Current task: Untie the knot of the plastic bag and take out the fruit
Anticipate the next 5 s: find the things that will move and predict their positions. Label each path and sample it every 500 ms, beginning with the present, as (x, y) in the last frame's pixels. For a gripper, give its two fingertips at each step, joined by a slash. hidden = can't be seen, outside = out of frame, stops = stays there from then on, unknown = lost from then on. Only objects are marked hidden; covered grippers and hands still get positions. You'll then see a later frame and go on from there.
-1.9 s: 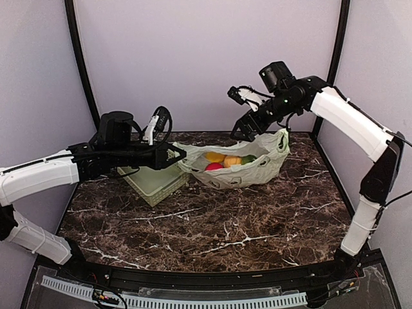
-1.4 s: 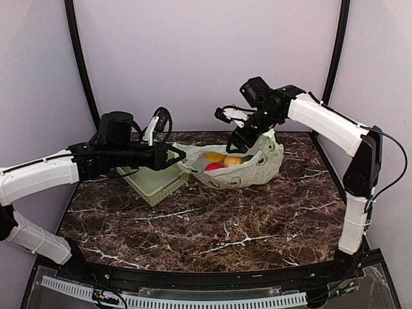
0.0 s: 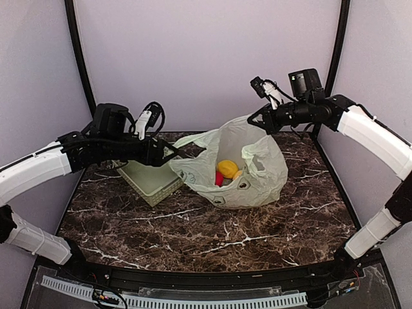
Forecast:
pale green plastic bag: (236, 166) (235, 166) (235, 166) (238, 165) (238, 167) (236, 168) (232, 171) (222, 173) (222, 174) (220, 174) (220, 178)
robot's left gripper: (163, 148)/(178, 152) (187, 127)/(203, 132) (200, 132)/(216, 135) (206, 143)/(212, 144) (205, 146)/(206, 146) (204, 139)/(204, 140) (194, 142)/(195, 142) (172, 147)/(172, 147) (173, 154)/(173, 154) stops
robot's right gripper: (248, 121)/(248, 121) (246, 120)/(246, 120) (245, 119)/(245, 119) (246, 118)/(246, 118) (240, 119)/(254, 111) (214, 123)/(223, 115) (225, 175)/(242, 168) (246, 202)/(269, 194) (235, 178)/(253, 172) (224, 186)/(236, 182) (233, 218)/(247, 211)

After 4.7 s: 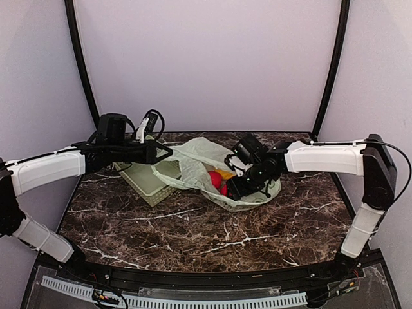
red apple: (230, 192) (230, 194) (230, 194) (229, 193) (227, 188) (219, 172) (212, 152) (203, 138) (200, 135) stops
robot's left gripper: (171, 152)/(172, 152) (171, 157)/(171, 157) (171, 161)/(172, 161) (171, 162)/(171, 162) (171, 160)/(171, 160) (170, 159)/(170, 159) (154, 145)/(166, 146) (172, 134)/(183, 146) (186, 142)/(198, 151) (192, 137)/(202, 144) (195, 136)/(203, 141)
robot's right gripper: (227, 197)/(241, 191) (230, 211)/(247, 204) (222, 191)/(241, 186) (218, 190)/(237, 185) (222, 189)/(234, 186) (215, 166)/(225, 164) (211, 148)/(219, 145) (205, 131)/(211, 129) (203, 130)/(207, 128) (202, 132)/(206, 130) (202, 134)/(206, 132)

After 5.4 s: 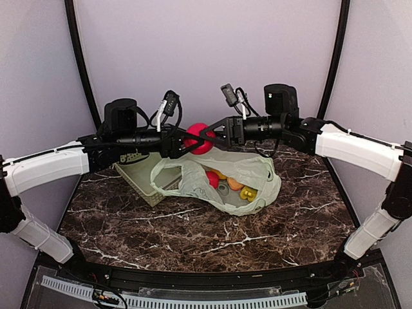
pale green plastic bag: (220, 178) (220, 178) (220, 178) (220, 178) (220, 178) (220, 178) (220, 178) (220, 178) (223, 177) (233, 170) (236, 165)
red apple: (199, 138) (161, 125) (146, 146) (145, 154) (146, 156) (149, 162) (152, 167) (152, 167) stops
yellow banana: (250, 190) (250, 190) (250, 190) (250, 190) (250, 190) (250, 190) (250, 190) (250, 190) (250, 189) (252, 184) (255, 180)
robot's left gripper: (195, 136)/(202, 141) (161, 125)/(172, 126) (136, 145)/(150, 143) (138, 156)/(153, 156) (138, 152)/(153, 152) (135, 150)/(156, 151) (137, 126)/(156, 125) (150, 173)/(168, 171) (162, 181)/(164, 181) (171, 155)/(172, 155) (175, 152)/(175, 152)
robot's right gripper: (200, 135)/(209, 131) (223, 117)/(239, 113) (224, 130)/(242, 126) (222, 134)/(241, 129) (222, 135)/(241, 131) (222, 137)/(242, 133) (230, 150)/(248, 141) (214, 167)/(231, 150) (224, 167)/(229, 162) (244, 138)/(244, 138) (244, 128)/(256, 124)

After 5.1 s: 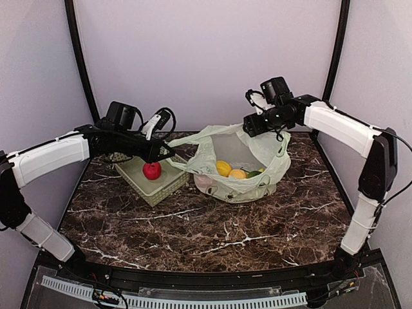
pale green plastic bag: (237, 164) (236, 169) (237, 174) (237, 179) (237, 175) (241, 171) (242, 168) (242, 167) (241, 167) (241, 168) (240, 172)
green-yellow mango: (254, 178) (255, 181) (254, 182) hidden hidden (254, 181) (254, 176) (253, 174) (251, 174) (234, 159) (216, 148)
yellow banana: (255, 179) (254, 183) (253, 184) hidden (251, 189) (252, 184) (253, 180) stops
robot's left gripper: (174, 154)/(175, 154) (175, 162)/(175, 162) (176, 165)/(176, 165) (177, 166)/(177, 166) (178, 166)/(178, 166) (178, 166)/(178, 167) (178, 167)/(179, 167) (178, 167)/(179, 167) (178, 167)/(179, 167) (179, 167)/(179, 167) (160, 145)/(172, 155)
robot's right gripper: (243, 129)/(259, 123) (225, 149)/(237, 145) (224, 203)/(234, 200) (229, 208)/(241, 205) (236, 193)/(250, 190) (242, 180)/(259, 178) (243, 174)/(263, 171) (249, 173)/(268, 171) (244, 168)/(256, 168) (226, 152)/(235, 152) (210, 139)/(215, 138)

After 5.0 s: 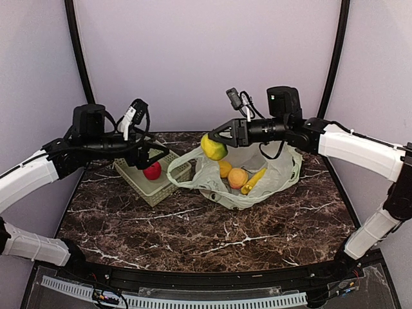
green-yellow mango: (214, 147) (198, 138) (194, 143) (192, 146) (191, 146) (158, 148) (132, 158) (129, 162) (128, 164) (132, 163) (135, 162)
robot's left gripper: (157, 139)/(169, 152) (184, 144)/(194, 162) (187, 139)/(200, 155) (190, 140)/(200, 152) (191, 142)/(200, 152) (143, 141)/(156, 143) (126, 161)/(140, 160) (122, 158)/(137, 158) (119, 161)/(136, 162) (116, 158)/(135, 159) (132, 135)/(149, 134)
robot's right gripper: (209, 136)/(213, 135) (193, 128)/(196, 127) (190, 133)/(192, 131) (188, 133)/(191, 132) (187, 134)/(195, 130) (208, 116)/(226, 113) (214, 132)/(234, 127) (217, 131)/(237, 127) (217, 131)/(237, 127) (217, 131)/(238, 126) (225, 151)/(243, 144)

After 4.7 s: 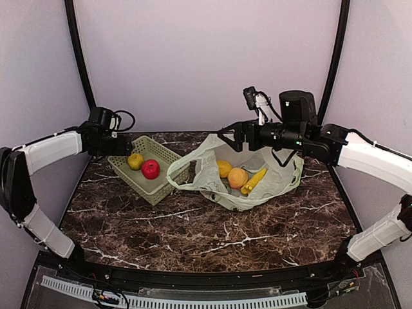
round orange fruit: (238, 178) (238, 178) (238, 178) (238, 178) (238, 177) (237, 177) (237, 177) (227, 171) (221, 173) (225, 146) (218, 143)
robot's left gripper: (113, 148)/(132, 148) (157, 149)/(172, 148) (187, 156)/(202, 156) (204, 154)/(214, 154) (207, 160)/(207, 160) (204, 168)/(204, 168) (203, 168)/(203, 168) (202, 165)/(203, 165) (200, 152)/(200, 152) (176, 148)/(191, 149) (178, 132)/(193, 148)
robot's right gripper: (218, 134)/(239, 129) (224, 164)/(242, 158) (228, 176)/(248, 176) (232, 177)/(251, 179) (233, 170)/(252, 173) (229, 173)/(245, 175) (230, 174)/(245, 176) (220, 169)/(234, 167) (217, 174)/(229, 169) (220, 145)/(230, 141) (215, 139)/(223, 136)

